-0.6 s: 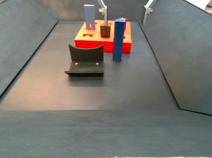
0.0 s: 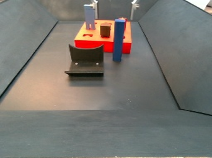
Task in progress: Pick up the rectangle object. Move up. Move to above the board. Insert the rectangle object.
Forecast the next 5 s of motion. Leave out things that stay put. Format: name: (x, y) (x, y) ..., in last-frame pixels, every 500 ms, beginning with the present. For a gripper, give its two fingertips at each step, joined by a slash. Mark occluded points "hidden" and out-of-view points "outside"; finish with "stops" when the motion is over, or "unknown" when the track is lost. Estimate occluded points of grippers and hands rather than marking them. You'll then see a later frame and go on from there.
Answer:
dark blue rectangular block: (118, 40) (118, 40) (118, 40) (118, 40) (119, 40) (118, 39) (117, 37) (119, 23) (127, 9) (132, 2) hidden
gripper: (99, 18)/(128, 19) (101, 21)/(128, 22) (105, 29)/(130, 30) (107, 33)/(130, 34) (113, 33)/(124, 34) (113, 33)/(124, 33) (111, 31)/(122, 31) (112, 15)/(124, 15) outside outside outside

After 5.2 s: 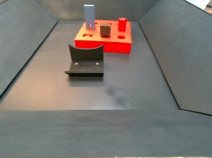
dark blue rectangular block: hidden hidden hidden hidden (94, 3) (92, 5) (92, 6) (92, 8) (92, 9) (93, 10) (94, 11)
gripper: outside outside outside outside outside outside outside outside outside/(96, 0) (89, 3)/(97, 4) (90, 11)/(97, 11)

